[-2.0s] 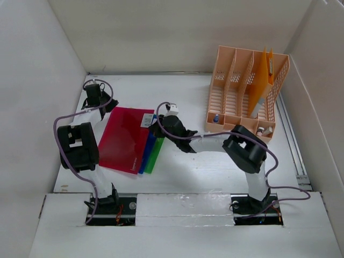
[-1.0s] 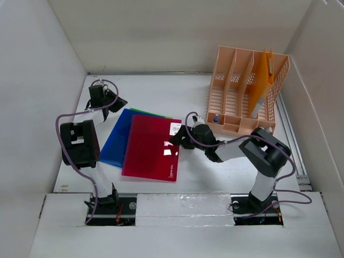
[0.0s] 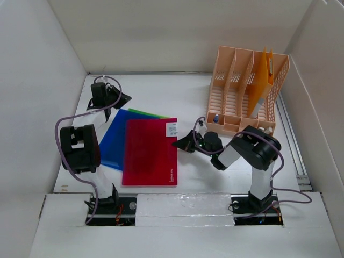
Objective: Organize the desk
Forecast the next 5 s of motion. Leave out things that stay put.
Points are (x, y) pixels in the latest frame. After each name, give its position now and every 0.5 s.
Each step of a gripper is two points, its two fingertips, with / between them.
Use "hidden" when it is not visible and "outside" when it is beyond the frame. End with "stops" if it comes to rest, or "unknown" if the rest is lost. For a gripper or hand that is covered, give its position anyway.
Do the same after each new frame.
red folder: (150, 153) (166, 121) (199, 98) (204, 95) (225, 76) (229, 73) (236, 75) (251, 81) (256, 82) (252, 86) (252, 86)
robot's left gripper: (130, 98)/(131, 97) (130, 85)/(130, 84) (130, 80)/(131, 80) (138, 75)/(139, 75) (139, 75)/(141, 75) (140, 75)/(141, 75) (141, 76)/(142, 76) stops
robot's right gripper: (172, 143)/(172, 143) (184, 116)/(184, 116) (227, 96)/(227, 96) (218, 96)/(218, 96) (241, 78)/(241, 78) (248, 70)/(248, 70) (250, 78)/(250, 78) (268, 86)/(268, 86) (273, 90)/(273, 90) (264, 91)/(264, 91) (255, 83)/(265, 89)

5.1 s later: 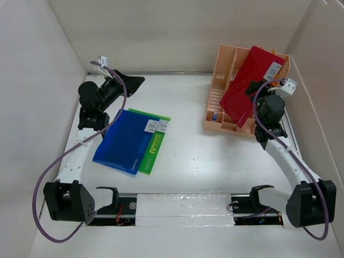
red folder: (251, 86) (250, 86) (249, 86) (244, 77) (242, 66) (238, 65) (231, 69) (228, 72) (226, 75) (227, 77) (227, 78)
robot's left gripper: (142, 77)/(144, 77) (142, 77)/(144, 77) (142, 77)/(144, 77) (142, 77)/(144, 77) (142, 79)/(143, 79) (133, 77)/(135, 77) (148, 104)/(150, 105) (156, 113)/(159, 114) (158, 114)/(161, 115) (156, 114)/(161, 115) (150, 113)/(161, 114)
robot's right gripper: (252, 81)/(263, 87) (254, 71)/(266, 78) (256, 76)/(257, 77) (253, 75)/(254, 75) (247, 65)/(248, 65) (236, 69)/(237, 70) (232, 71)/(233, 71) (227, 74)/(229, 74) (224, 80)/(227, 81) (220, 76)/(234, 82) (225, 77)/(235, 82)

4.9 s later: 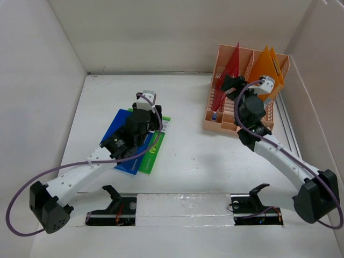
blue folder: (126, 141) (126, 141) (126, 141) (126, 141) (126, 140) (126, 140) (126, 140) (128, 139) (134, 141) (139, 146) (139, 146)
robot's left gripper: (150, 112)/(161, 114) (145, 110)/(151, 110) stops
robot's right gripper: (226, 74)/(239, 81) (188, 104)/(189, 104) (153, 121)/(161, 121) (153, 128)/(158, 129) (155, 127)/(155, 127) (150, 130)/(158, 132) (148, 136)/(152, 137) (150, 136)/(150, 136) (160, 132)/(160, 132) (167, 141)/(173, 143) (158, 141)/(164, 143)

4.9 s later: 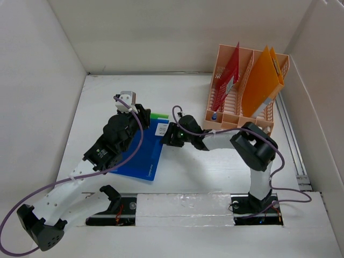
blue folder: (139, 146) (139, 146) (142, 144) (154, 123) (193, 81) (234, 71) (242, 63) (232, 61) (228, 65) (228, 66) (231, 68)
robot's right gripper: (160, 142)/(166, 144) (160, 139)/(162, 140) (164, 138)/(166, 139) (171, 116)/(173, 116) (209, 84)/(211, 84) (242, 79)/(245, 80) (244, 70)/(247, 71) (234, 65)/(236, 66) (228, 72)/(230, 73) (227, 75)/(229, 76) (232, 78)/(234, 79)

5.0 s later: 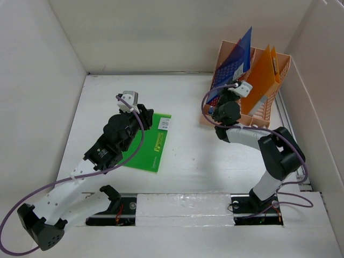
blue folder: (231, 68) (229, 71) (227, 74) stops
green folder: (141, 141) (141, 141) (141, 141) (141, 141) (141, 141) (141, 141) (140, 141) (156, 151) (164, 155) stops
robot's left gripper: (146, 109)/(152, 109) (146, 109)/(152, 109) (149, 109)/(155, 110) (149, 111)/(158, 112) (149, 117)/(158, 117) (145, 120)/(154, 118) (148, 121)/(156, 119) (151, 120)/(154, 120) (156, 123)/(157, 123) (147, 139)/(149, 138) (141, 146)/(144, 144)
robot's right gripper: (232, 78)/(234, 79) (230, 83)/(232, 83) (221, 83)/(233, 87) (210, 99)/(210, 99) (167, 129)/(175, 129) (165, 139)/(172, 138) (163, 136)/(163, 136) (177, 140)/(177, 140) (187, 146)/(195, 147) (184, 151)/(193, 153) (182, 147)/(192, 150)

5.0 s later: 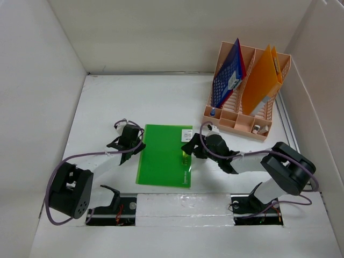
green folder: (166, 156) (166, 156) (162, 155) (155, 155) (150, 154) (152, 156) (159, 163) (166, 169) (169, 169) (166, 169) (159, 170)
robot's left gripper: (141, 146)/(144, 144) (148, 143)/(151, 141) (152, 142)/(154, 140) (154, 141)/(156, 140) (155, 141)/(157, 140) (154, 141)/(156, 140) (152, 139)/(157, 136) (143, 141)/(151, 136) (146, 148)/(152, 144) (150, 145)/(157, 142) (154, 145)/(160, 143)
robot's right gripper: (182, 147)/(192, 150) (181, 146)/(191, 148) (177, 143)/(185, 144) (176, 150)/(181, 149) (171, 148)/(176, 149) (174, 137)/(176, 137) (187, 142)/(187, 142) (194, 148)/(194, 148) (192, 152)/(200, 154) (188, 155)/(195, 157) (189, 159)/(189, 159)

